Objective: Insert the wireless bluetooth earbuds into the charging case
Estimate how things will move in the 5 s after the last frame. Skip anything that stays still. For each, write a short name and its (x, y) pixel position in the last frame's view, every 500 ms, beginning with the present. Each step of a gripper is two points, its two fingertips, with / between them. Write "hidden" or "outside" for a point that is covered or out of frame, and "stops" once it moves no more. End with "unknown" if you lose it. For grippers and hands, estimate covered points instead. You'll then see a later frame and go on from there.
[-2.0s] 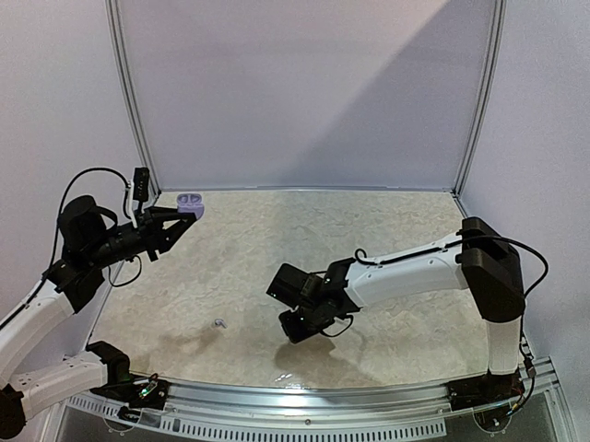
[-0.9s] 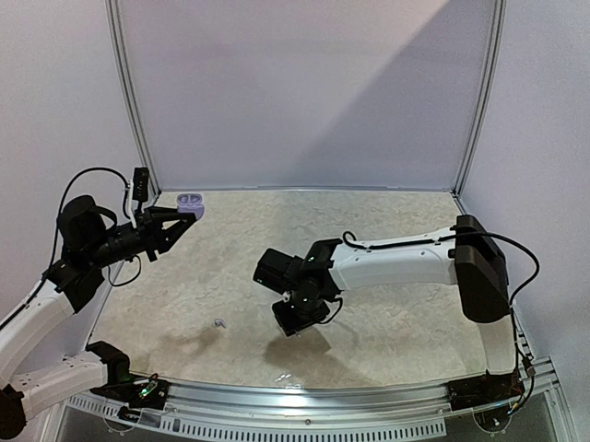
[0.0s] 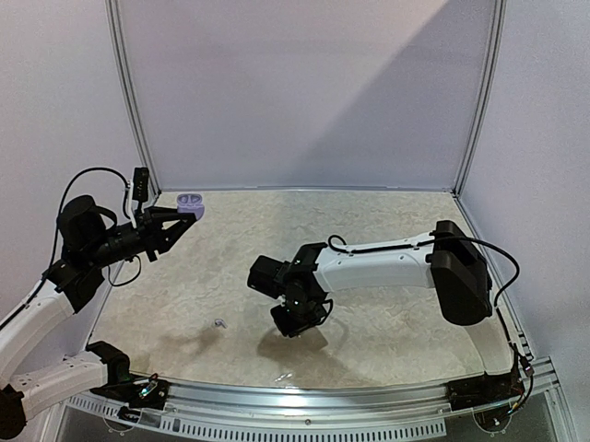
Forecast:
lavender charging case: (190, 206) (190, 206) (190, 205) (188, 207) (191, 188) (183, 173) (180, 170) (183, 175) (183, 176) (181, 177) (178, 173)
lavender earbud: (298, 333) (298, 333) (298, 333) hidden (227, 100) (185, 143) (172, 171) (180, 162) (182, 163) (176, 175) (175, 173)
robot's left gripper: (192, 214)/(194, 217) (191, 212)/(193, 216) (191, 212)/(193, 216) (189, 214)/(192, 219) (193, 194)/(197, 203) (185, 171)/(188, 182) (186, 174)/(187, 186) (189, 179)/(189, 190) (188, 181)/(187, 192) (188, 182)/(187, 193) (185, 177)/(184, 188)
robot's right gripper: (292, 330)/(302, 326) (290, 329)/(300, 325) (292, 328)/(298, 325) (275, 296)/(280, 294) (225, 86)/(230, 87) (174, 138)/(179, 135) (168, 167)/(173, 164) (177, 153)/(183, 149) (179, 153)/(185, 149) (174, 166)/(179, 162) (172, 165)/(177, 161)

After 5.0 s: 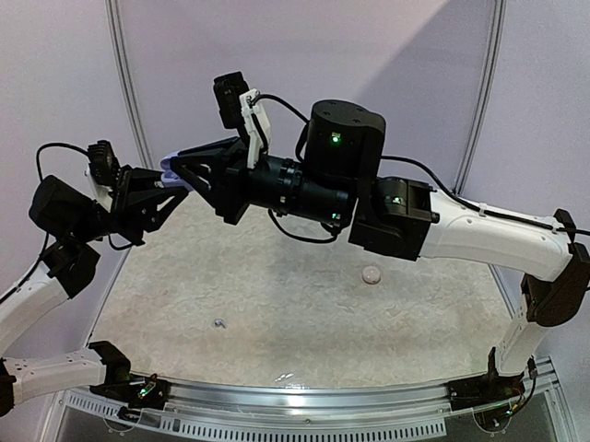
lavender charging case: (178, 172) (179, 172) (180, 166) (173, 156) (158, 153) (153, 159) (150, 164) (153, 166) (155, 167) (163, 169) (177, 174)
lavender earbud: (175, 173) (179, 174) (182, 169) (180, 152) (164, 149) (159, 154) (156, 159) (159, 162) (160, 162) (169, 165) (183, 170)
robot's left gripper: (185, 177)/(185, 189) (186, 177)/(186, 188) (186, 173)/(185, 184) (178, 163)/(179, 170) (146, 160)/(151, 163) (152, 170)/(157, 173) (155, 172)/(160, 174) (158, 174)/(163, 177) (159, 175)/(164, 178) (159, 174)/(164, 177) (168, 180)/(173, 184)
robot's right gripper: (173, 165)/(178, 161) (178, 164)/(186, 159) (182, 160)/(195, 153) (192, 138)/(227, 126) (195, 196)/(227, 187) (193, 280)/(216, 267) (202, 312)/(221, 298) (210, 324)/(224, 313) (216, 324)/(223, 318) (217, 322)/(221, 319) (214, 289)/(218, 284)

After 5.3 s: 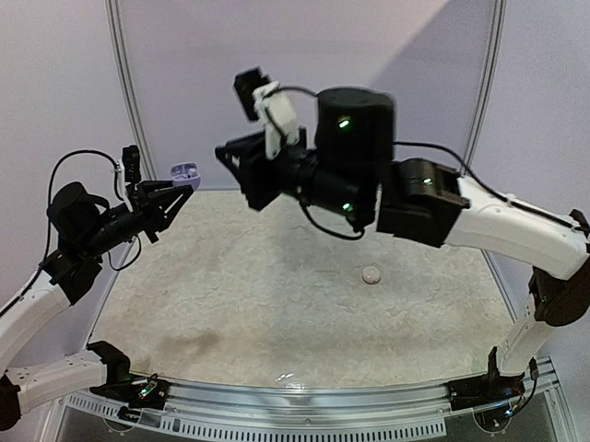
lavender charging case: (185, 177) (197, 173) (195, 174) (191, 174) (190, 174) (190, 174) (189, 175) stops
lavender earbud: (192, 173) (203, 170) (201, 170) (198, 170) (197, 170) (197, 170) (197, 171) stops
lavender earbud: hidden hidden hidden hidden (353, 360) (353, 359) (353, 359) (353, 359) (354, 360) (354, 360) (340, 334)
robot's left gripper: (188, 184)/(191, 189) (198, 176)/(201, 183) (197, 181)/(200, 187) (193, 181)/(195, 187) stops
robot's right gripper: (216, 156)/(223, 152) (248, 184)/(256, 180) (341, 299)/(348, 298) (349, 356)/(355, 355) (347, 358)/(358, 356) (331, 342)/(359, 337) (331, 348)/(360, 342) (341, 353)/(358, 350) (346, 355)/(357, 353) stops

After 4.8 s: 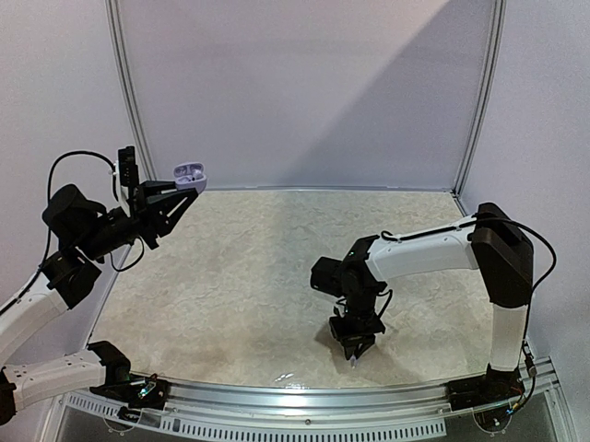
lavender charging case: (190, 179) (195, 179) (225, 177) (225, 169) (222, 162) (222, 160) (223, 162) (223, 164) (227, 169) (230, 173) (231, 175)
lavender earbud: (197, 175) (203, 176) (233, 176) hidden hidden hidden hidden hidden hidden hidden hidden
lavender earbud: (353, 360) (313, 280) (270, 150) hidden hidden hidden hidden hidden hidden hidden hidden
robot's left gripper: (193, 185)/(195, 192) (198, 186)/(201, 192) (227, 182)/(233, 191) (227, 174)/(232, 185) (223, 162)/(230, 173) (223, 163)/(230, 174) (222, 164)/(230, 174) (223, 165)/(230, 175) (227, 172)/(234, 183) stops
robot's right gripper: (348, 358)/(354, 357) (308, 277)/(315, 276) (269, 130)/(277, 130) (222, 136)/(231, 132) (217, 151)/(226, 148) (218, 166)/(227, 163) (220, 157)/(228, 153) (219, 154)/(228, 151) (223, 167)/(232, 163) (227, 171)/(235, 167) (226, 173)/(234, 169)

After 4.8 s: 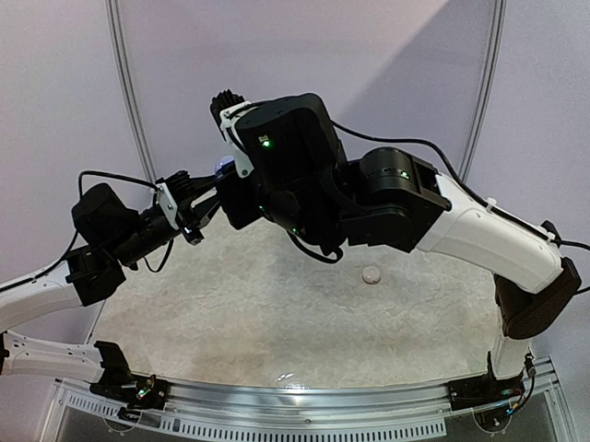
lavender charging case: (231, 175) (231, 176) hidden hidden hidden hidden (224, 185) stops
robot's left gripper: (228, 175)/(235, 186) (228, 177)/(235, 187) (230, 182)/(236, 192) (232, 191)/(236, 199) (232, 195)/(235, 203) (231, 195)/(234, 203) (227, 192)/(229, 200) stops
robot's right gripper: (227, 172)/(236, 168) (221, 177)/(235, 169) (213, 180)/(231, 170) (212, 178)/(232, 167) (194, 174)/(225, 158) (191, 149)/(228, 133) (244, 130)/(254, 125) (230, 178)/(230, 178) (227, 188)/(227, 188) (217, 183)/(217, 183) (211, 189)/(211, 189)

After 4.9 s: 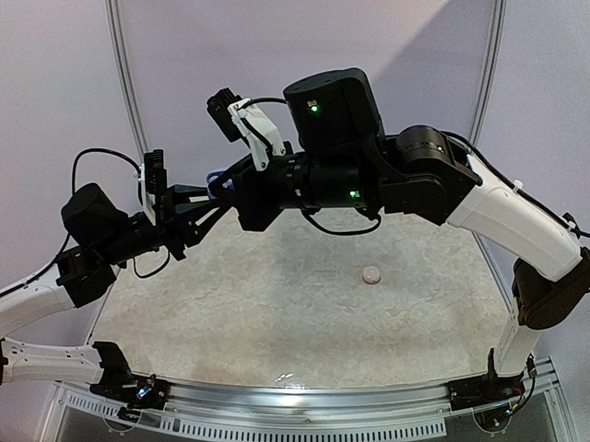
lavender charging case: (224, 187) (224, 187) (224, 186) (223, 185) (223, 184) (222, 183) (222, 183) (223, 186) (232, 210) (238, 233) (242, 245)
lavender earbud: hidden (232, 185) (232, 185) (231, 184) hidden hidden hidden hidden (242, 210) hidden hidden
lavender earbud: hidden (222, 187) (222, 186) (222, 185) (220, 184) (218, 183) hidden hidden (223, 209) hidden hidden
robot's left gripper: (227, 192)/(229, 201) (227, 192)/(229, 201) (227, 192)/(229, 201) (226, 191)/(229, 200) (225, 189)/(228, 198) (225, 189)/(228, 198) (225, 189)/(228, 197) (226, 191)/(228, 199) (234, 213)/(234, 223) (247, 245)/(244, 255) (247, 247)/(243, 258)
robot's right gripper: (213, 188)/(213, 188) (206, 183)/(206, 183) (228, 163)/(228, 163) (235, 177)/(235, 177) (231, 182)/(231, 182) (224, 190)/(224, 190) (214, 188)/(214, 188) (216, 192)/(216, 192) (227, 184)/(244, 166) (223, 203)/(234, 180) (209, 241)/(215, 213)

